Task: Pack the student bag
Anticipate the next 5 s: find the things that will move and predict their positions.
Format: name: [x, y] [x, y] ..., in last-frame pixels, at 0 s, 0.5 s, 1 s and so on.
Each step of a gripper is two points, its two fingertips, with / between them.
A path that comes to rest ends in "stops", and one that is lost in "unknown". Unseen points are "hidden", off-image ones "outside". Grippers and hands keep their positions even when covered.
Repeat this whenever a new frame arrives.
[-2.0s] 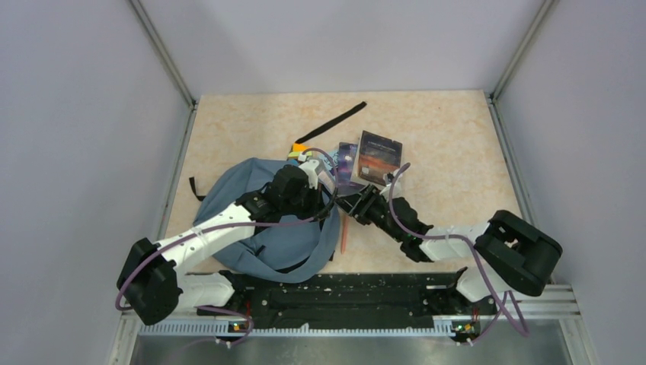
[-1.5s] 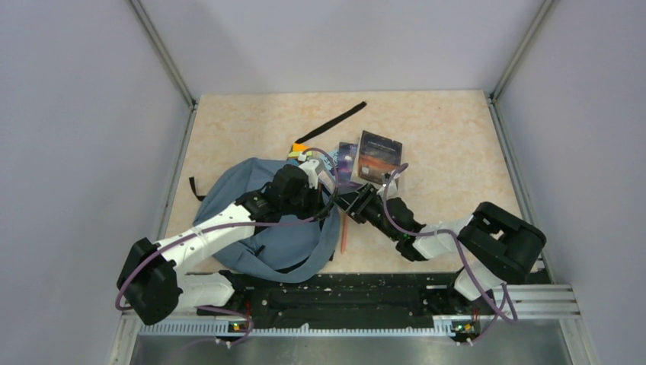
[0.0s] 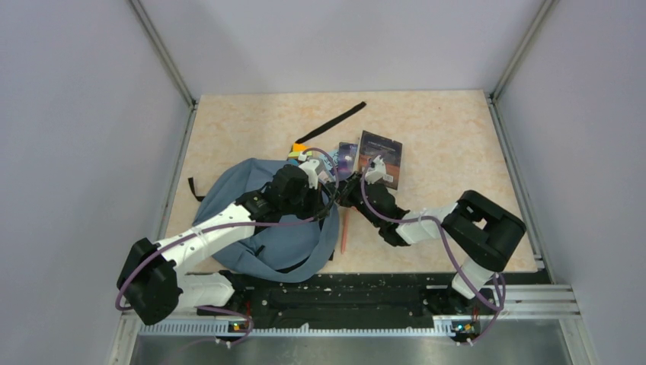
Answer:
robot's left gripper: [328, 213]/[328, 213] [328, 214]/[328, 214] [327, 212]/[327, 212] [326, 211]/[326, 211] [325, 210]/[325, 210] [317, 203]/[325, 206] [307, 201]/[323, 206] [310, 205]/[326, 209] [318, 208]/[318, 208] [309, 191]/[309, 191] [305, 186]/[305, 186]
robot's right gripper: [326, 183]/[327, 183] [321, 176]/[321, 176] [305, 172]/[306, 172] [293, 169]/[294, 169] [286, 164]/[286, 164] [283, 168]/[296, 160] [322, 152]/[340, 146] [341, 178]/[359, 173] [341, 179]/[357, 174] [325, 194]/[338, 184] [303, 209]/[314, 199]

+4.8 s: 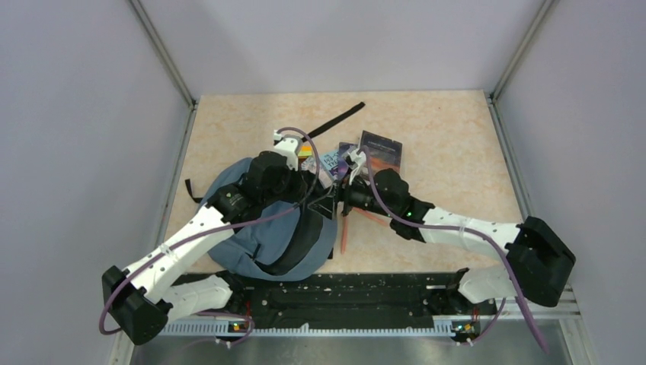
robot's left gripper: [305, 185]/[305, 185] [304, 186]/[305, 186] [297, 183]/[307, 186] [274, 196]/[297, 204] [288, 211]/[291, 211] [275, 189]/[275, 189] [260, 179]/[260, 179] stops
robot's right gripper: [308, 204]/[320, 193] [295, 212]/[303, 206] [295, 205]/[295, 205] [294, 195]/[294, 195] [293, 189]/[293, 189] [327, 155]/[349, 148] [391, 155]/[414, 160] [400, 167]/[417, 179] [394, 172]/[405, 185] [383, 173]/[392, 185] [383, 167]/[390, 177]

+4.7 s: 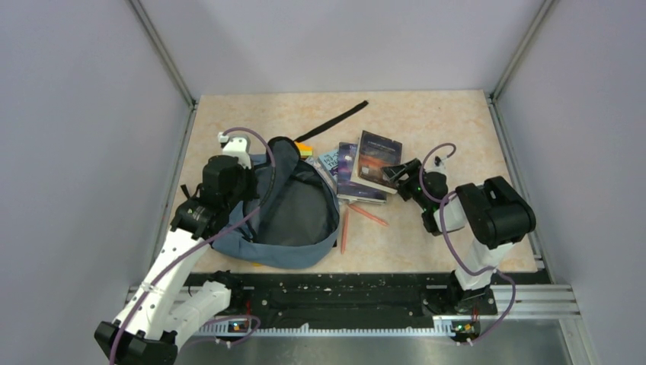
dark book with orange sunset cover: [378, 161] [376, 152] [374, 142] [371, 135] [354, 147] [319, 175] [311, 220] [311, 222] [309, 215] [303, 214] [301, 214]
robot's right gripper: [382, 168]/[390, 179] [384, 167]/[389, 175] [388, 160]/[390, 162] [386, 146]/[389, 147] [376, 152]/[378, 151] [348, 177]/[348, 176] [333, 203]/[334, 203] [337, 205]/[339, 205] [326, 197]/[328, 199] [319, 196]/[321, 197] [316, 196]/[320, 198]

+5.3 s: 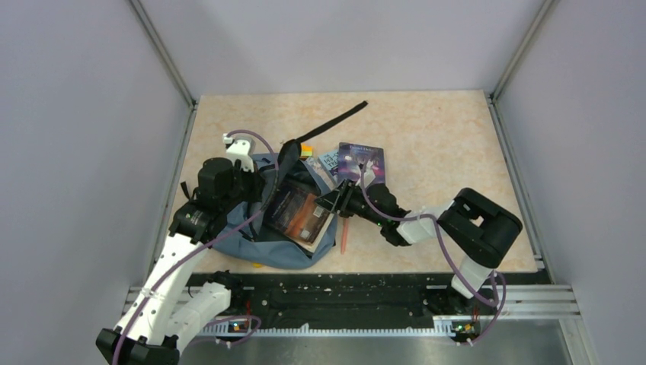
blue backpack: [272, 210] [272, 210] [272, 210] [272, 209] [272, 209] [270, 210] [259, 209] [255, 207] [253, 204] [251, 202] [245, 196]
dark book with orange sunset cover: [300, 215] [301, 216] [300, 218] [304, 212] [306, 208] [299, 217] [280, 217] [276, 212] [275, 206] [270, 202] [260, 198]
robot's right gripper: [314, 199]/[321, 201] [317, 205]/[325, 206] [319, 210]/[323, 210] [324, 206]/[326, 207] [329, 201]/[331, 202] [319, 209]/[321, 211] [296, 207]/[298, 209] [296, 202]/[299, 203] [293, 194]/[296, 194] [291, 191]/[293, 193] [272, 183]/[275, 184]

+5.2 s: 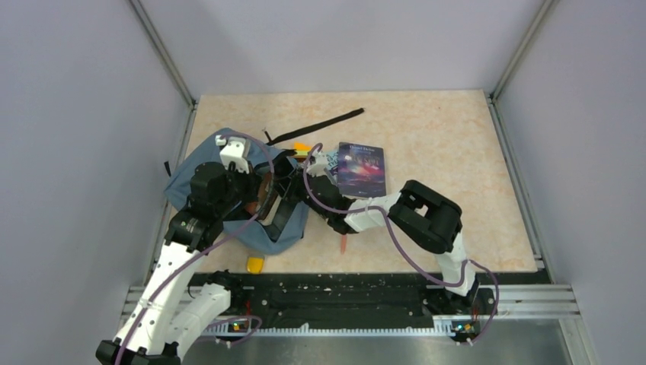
dark book with orange sunset cover: [256, 196] [268, 199] stops
purple galaxy book: [361, 172] [361, 172] [361, 172] [361, 172] [361, 172] [361, 172] [361, 172] [362, 166] [383, 163] [401, 162] [399, 160]
robot's right gripper: [273, 181]/[276, 181] [273, 174]/[288, 170] [295, 169]/[315, 161] [358, 168]/[381, 165] [381, 191]/[398, 198] [376, 191]/[388, 200] [373, 191]/[381, 199] [381, 183]/[382, 184] [400, 170]/[402, 170] [419, 174]/[421, 174] [411, 176]/[414, 176]

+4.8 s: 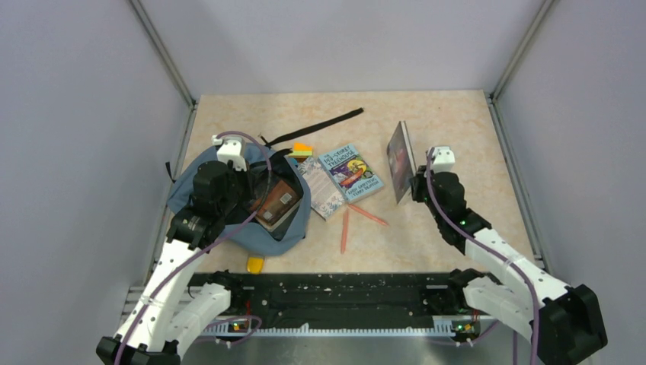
blue backpack: [243, 198] [243, 198] [243, 198] [243, 198] [243, 198] [243, 198] [242, 199] [239, 200] [233, 205] [228, 209] [228, 209]
dark book with orange sunset cover: [270, 201] [270, 201] [270, 201] [270, 201] [270, 201] [270, 201] [266, 202] [262, 203] [256, 204] stops
purple galaxy book: [402, 161] [396, 157] [392, 157] [389, 156] [368, 163] [327, 197] [299, 195] [275, 192] [264, 194] [254, 198] [254, 202]
robot's right gripper: [413, 178]/[416, 178] [406, 173]/[410, 173] [394, 172]/[403, 170] [395, 168]/[399, 167] [379, 174]/[382, 174] [340, 203]/[341, 203] [310, 200]/[312, 200] [279, 187]/[281, 189] [253, 194]/[255, 195] [247, 186]/[261, 184] [262, 186]/[278, 179]

